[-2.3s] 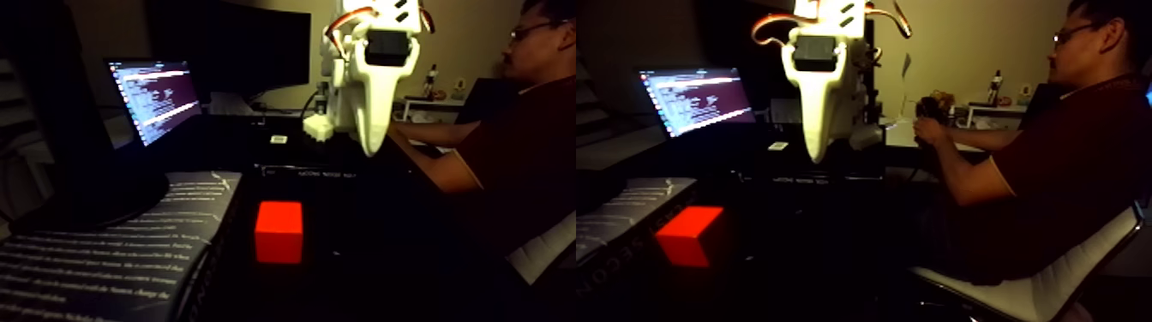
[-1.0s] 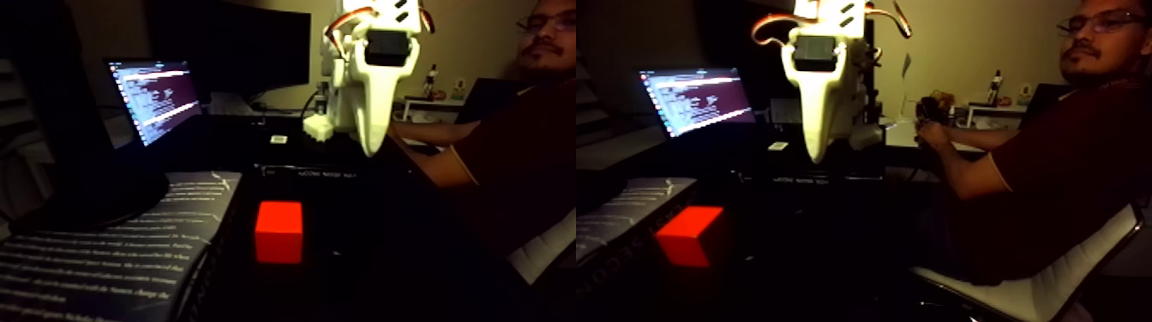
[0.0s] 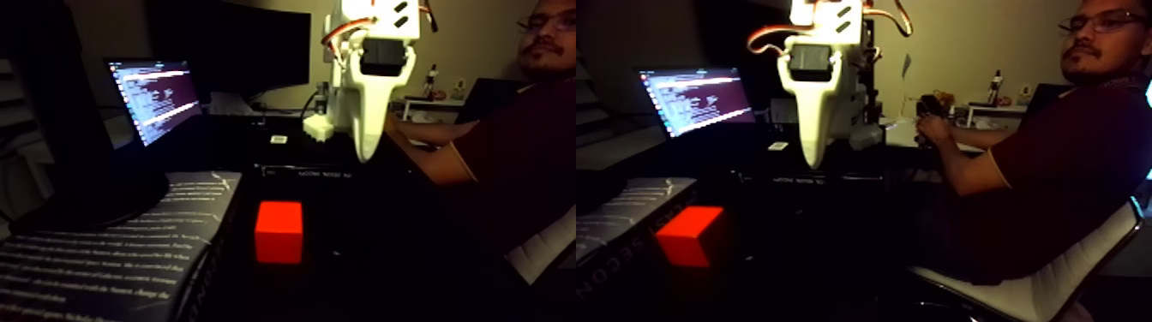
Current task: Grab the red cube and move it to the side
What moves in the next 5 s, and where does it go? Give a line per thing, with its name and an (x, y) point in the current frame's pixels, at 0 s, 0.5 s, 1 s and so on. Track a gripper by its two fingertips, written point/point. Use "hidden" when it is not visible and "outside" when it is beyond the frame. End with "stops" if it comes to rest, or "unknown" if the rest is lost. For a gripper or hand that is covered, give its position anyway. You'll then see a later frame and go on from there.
white robot gripper: (364, 162)/(362, 153) (359, 151)/(357, 144) (354, 141)/(352, 135) (317, 155)/(331, 144) (300, 185)/(315, 165) (288, 209)/(304, 175) (272, 236)/(294, 185) (277, 267)/(294, 203) (288, 299)/(297, 223) (290, 276)/(297, 219) (292, 254)/(297, 215)

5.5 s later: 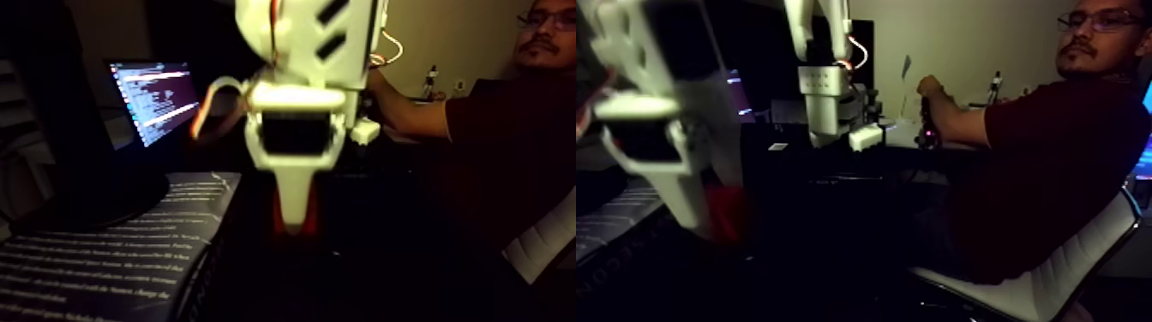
red cube: (293, 216) (257, 109) (203, 101) (180, 155) (179, 178) stops
white robot gripper: (293, 232)/(297, 210) (251, 132)/(265, 116) (188, 125)/(214, 109) (159, 180)/(192, 157) (163, 203)/(192, 178) (128, 235)/(194, 180) (151, 204)/(216, 154) outside outside (359, 150)/(357, 141) (374, 158)/(373, 149)

